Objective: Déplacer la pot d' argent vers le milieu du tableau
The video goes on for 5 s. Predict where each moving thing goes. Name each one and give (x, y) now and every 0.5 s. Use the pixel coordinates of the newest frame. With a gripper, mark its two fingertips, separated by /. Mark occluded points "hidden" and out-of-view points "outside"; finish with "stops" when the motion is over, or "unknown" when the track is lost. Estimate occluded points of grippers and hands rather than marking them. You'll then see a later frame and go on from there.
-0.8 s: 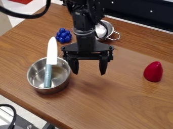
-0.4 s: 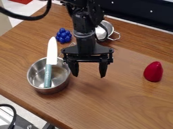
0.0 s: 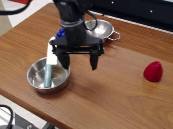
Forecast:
silver pot with wire handle: (49, 75) (49, 75) (49, 75) (46, 78) (50, 76) (58, 74) (73, 84) (106, 88) (123, 90) (127, 92) (127, 94)
white knife with teal handle: (51, 61) (51, 61) (51, 61) (40, 67) (42, 65) (49, 64) (60, 76) (90, 85) (106, 88) (110, 87) (111, 86)
black robot gripper: (67, 69)/(94, 70) (58, 77)/(84, 79) (58, 84)/(84, 86) (61, 85)/(82, 86) (68, 81)/(80, 82) (76, 78)/(82, 80) (91, 85)/(98, 85) (126, 88)/(132, 85) (142, 91)/(148, 86) (147, 94)/(153, 89) (141, 95)/(152, 89)

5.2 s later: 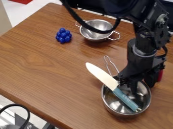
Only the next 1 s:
black robot gripper: (134, 93)/(151, 87) (128, 85)/(154, 78) (124, 60)/(150, 54)

